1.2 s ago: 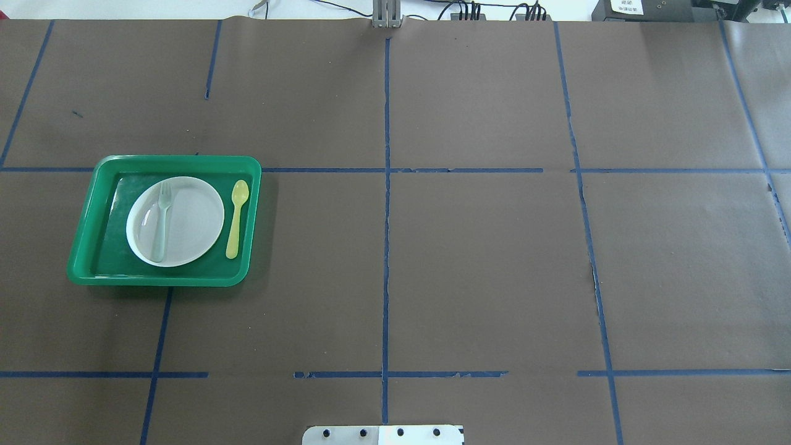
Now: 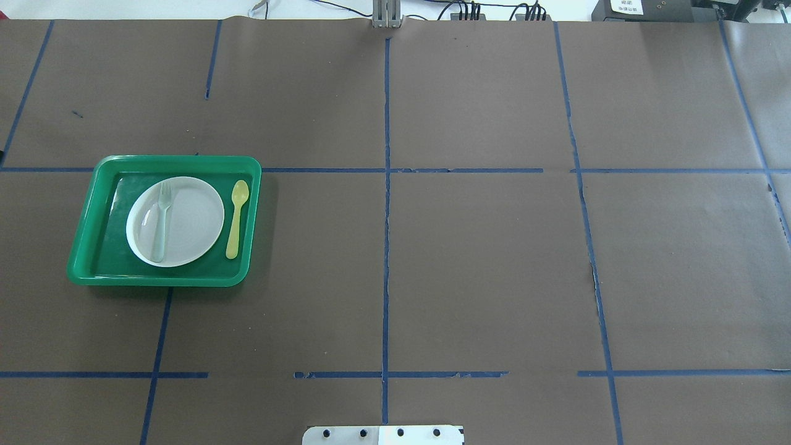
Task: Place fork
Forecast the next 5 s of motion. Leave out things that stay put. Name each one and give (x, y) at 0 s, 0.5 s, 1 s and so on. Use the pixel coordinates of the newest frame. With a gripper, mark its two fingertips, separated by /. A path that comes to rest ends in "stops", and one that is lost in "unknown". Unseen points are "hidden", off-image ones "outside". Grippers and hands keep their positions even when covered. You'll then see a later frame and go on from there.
pale green plastic fork: (163, 221) (163, 221) (163, 221) (163, 221) (163, 221) (161, 223) (158, 225) (148, 224) (126, 218) (105, 212) (110, 214)
robot's left gripper: outside (83, 182)/(130, 186) (127, 198)/(169, 200) (142, 209)/(171, 210) (143, 217)/(172, 218) (147, 221)/(172, 222) (157, 224)/(160, 224) (153, 226)/(157, 226) (115, 208)/(119, 209) (103, 214)/(107, 214) (101, 214)/(110, 215)

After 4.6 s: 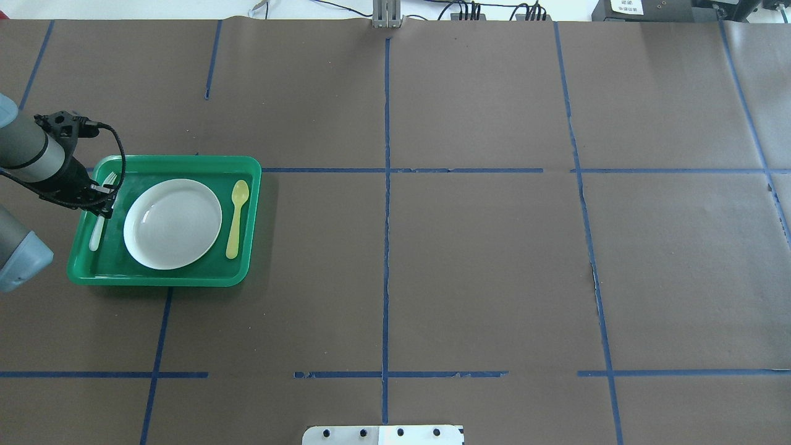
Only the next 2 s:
pale green plastic fork: (103, 211) (111, 214) (119, 217) stops
robot's left gripper: (103, 214)/(107, 214) (100, 214)/(111, 215) (62, 197)/(106, 198) outside outside

